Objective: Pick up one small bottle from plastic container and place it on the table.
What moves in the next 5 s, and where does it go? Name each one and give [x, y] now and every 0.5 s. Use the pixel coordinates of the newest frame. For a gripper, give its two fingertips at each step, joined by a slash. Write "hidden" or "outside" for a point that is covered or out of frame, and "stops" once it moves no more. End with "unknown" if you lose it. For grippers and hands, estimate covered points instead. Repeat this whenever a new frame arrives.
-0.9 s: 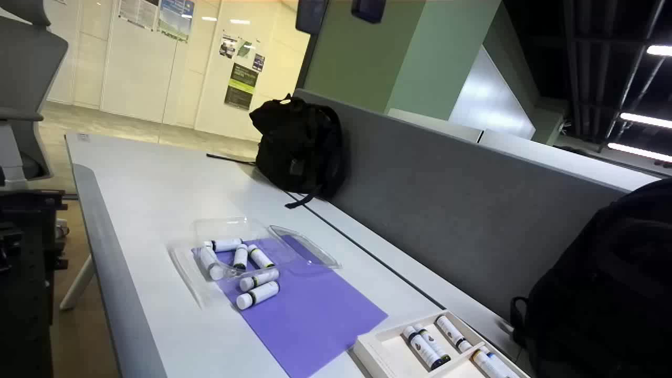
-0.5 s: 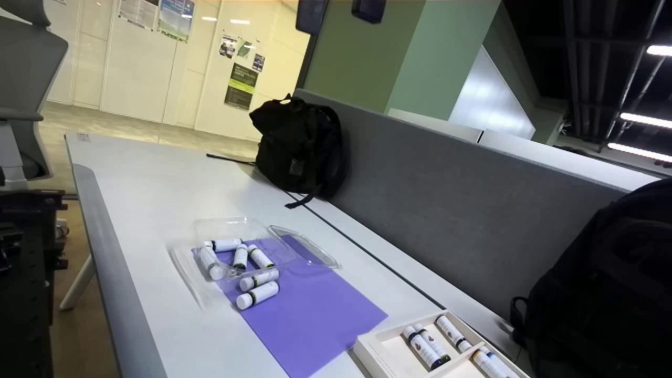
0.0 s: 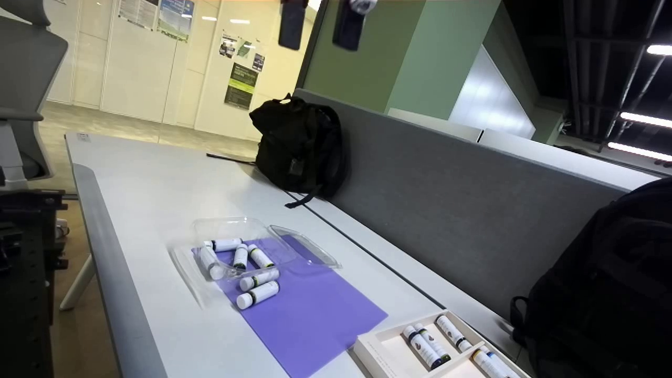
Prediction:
gripper: [348, 47]/[293, 48] [284, 105]/[237, 94] [226, 156]/[176, 147] [255, 164]/[208, 161] [258, 166]/[211, 163] [280, 191]/[235, 189] [267, 223]/[222, 219] [259, 240]/[216, 236] [259, 252]/[216, 247] [247, 263]/[225, 260] [242, 261]/[229, 259]

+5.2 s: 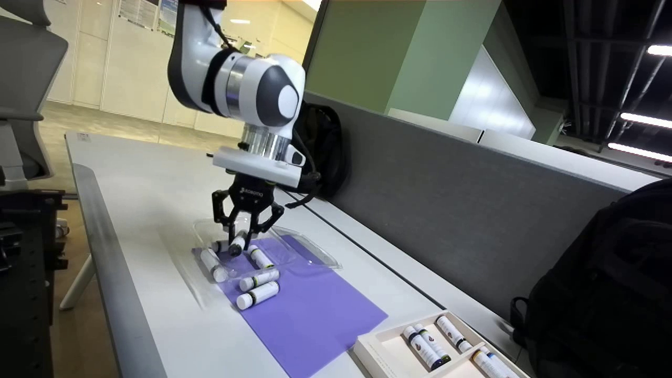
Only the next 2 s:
small white bottle with dark cap: [238, 244] [310, 225] [353, 282] [317, 322] [300, 335]
gripper: [245, 247]/[232, 244] [320, 225]/[305, 223] [371, 288]/[351, 282] [324, 331]/[309, 323] [325, 325]/[298, 312]

